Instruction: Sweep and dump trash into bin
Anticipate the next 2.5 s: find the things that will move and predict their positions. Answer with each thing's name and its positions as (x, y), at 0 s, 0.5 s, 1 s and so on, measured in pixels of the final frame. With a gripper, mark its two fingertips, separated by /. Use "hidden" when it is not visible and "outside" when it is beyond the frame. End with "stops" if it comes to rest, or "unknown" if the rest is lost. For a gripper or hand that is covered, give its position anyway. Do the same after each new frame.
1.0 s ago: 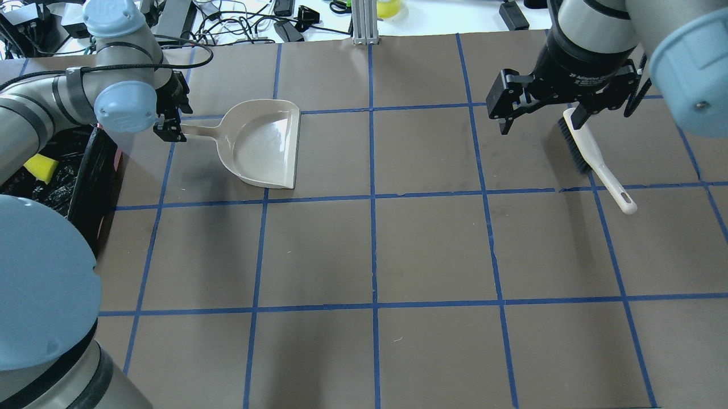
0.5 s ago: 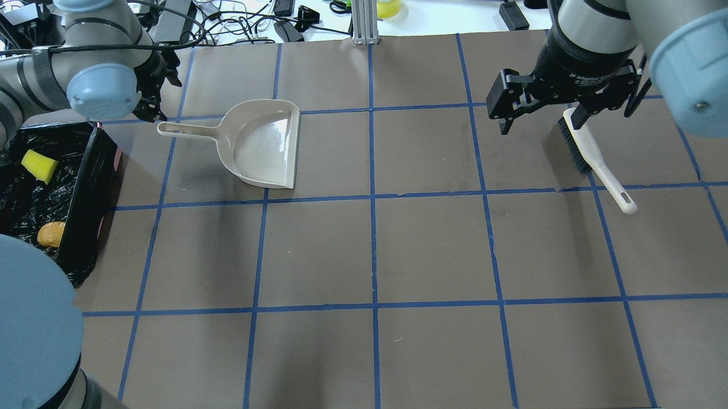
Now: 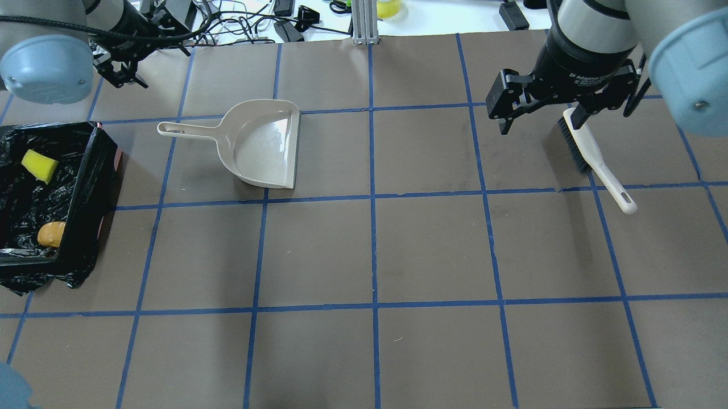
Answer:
robot's left gripper: (147, 85)/(185, 55) (151, 108)/(195, 77) (154, 144)/(203, 117) (158, 151)/(214, 139) (148, 162)/(208, 154) (158, 160)/(217, 155)

